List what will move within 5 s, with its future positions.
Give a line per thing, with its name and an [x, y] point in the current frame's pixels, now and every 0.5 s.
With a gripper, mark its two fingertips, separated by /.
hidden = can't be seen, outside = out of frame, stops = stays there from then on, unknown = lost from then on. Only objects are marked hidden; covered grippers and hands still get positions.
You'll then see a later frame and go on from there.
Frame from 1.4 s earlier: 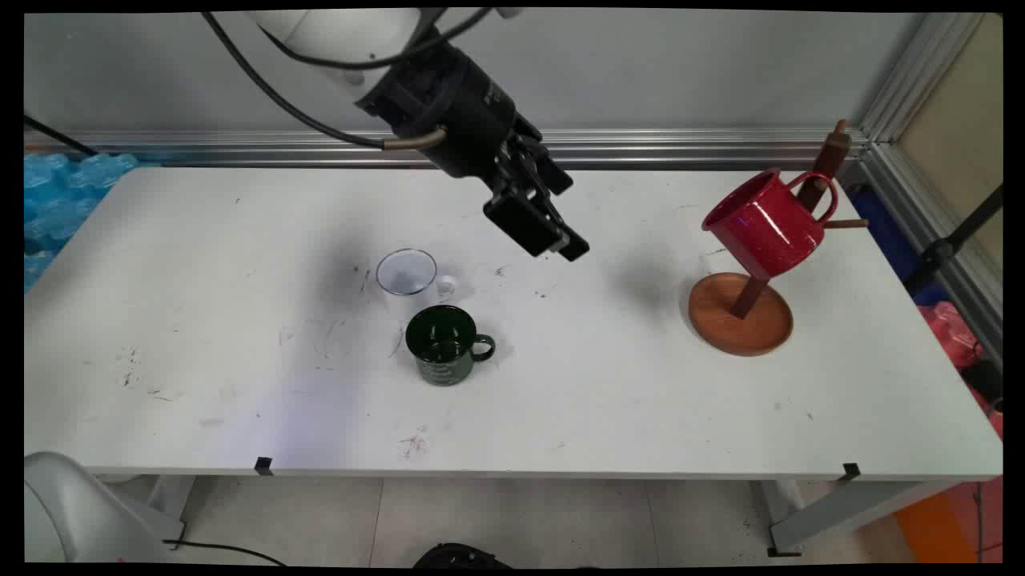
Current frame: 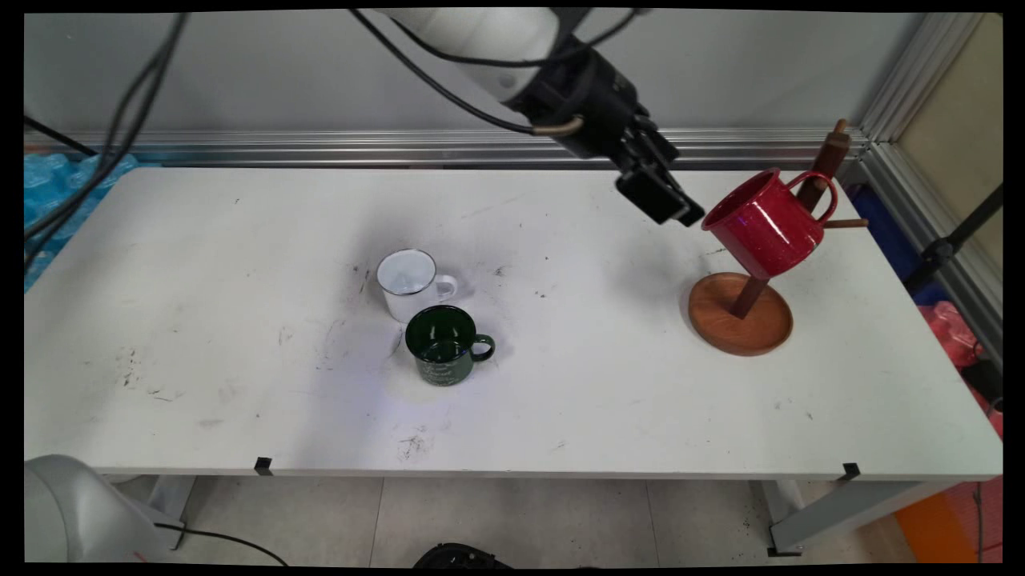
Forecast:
red mug: [767, 224] [767, 224] [767, 224] [768, 224] [772, 223] [775, 223] [784, 222] [797, 223] [797, 227] [781, 225] [717, 213]
robot gripper: [695, 218]/[673, 155] [725, 233]/[709, 172] [745, 245]/[735, 187] [750, 251]/[744, 197] [756, 249]/[751, 208] [763, 247]/[758, 219] [772, 246]/[767, 224] [781, 247]/[776, 225] [776, 252]/[772, 229] [760, 252]/[755, 228] [699, 242]/[697, 218]

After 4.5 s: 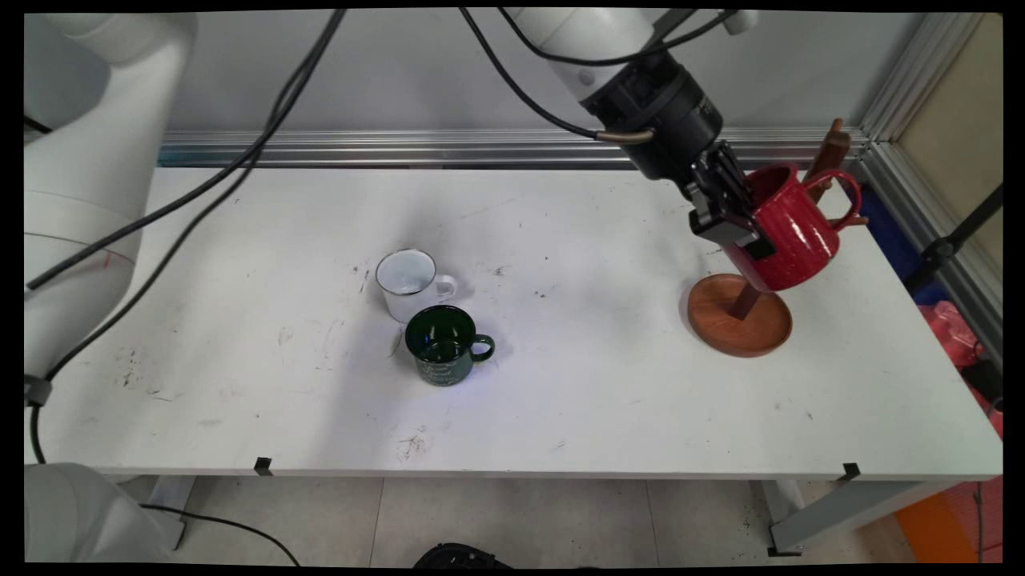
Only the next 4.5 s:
red mug: [785, 226] [723, 215] [634, 184] [567, 152] [523, 143] [495, 162] [480, 190] [474, 207] [471, 221] [471, 226]
robot gripper: [764, 253]/[759, 229] [704, 244]/[703, 220] [626, 213]/[625, 190] [560, 181]/[558, 161] [518, 171]/[516, 153] [487, 188]/[487, 172] [471, 215]/[473, 199] [464, 233]/[467, 217] [460, 247]/[465, 223] [460, 253]/[468, 216]

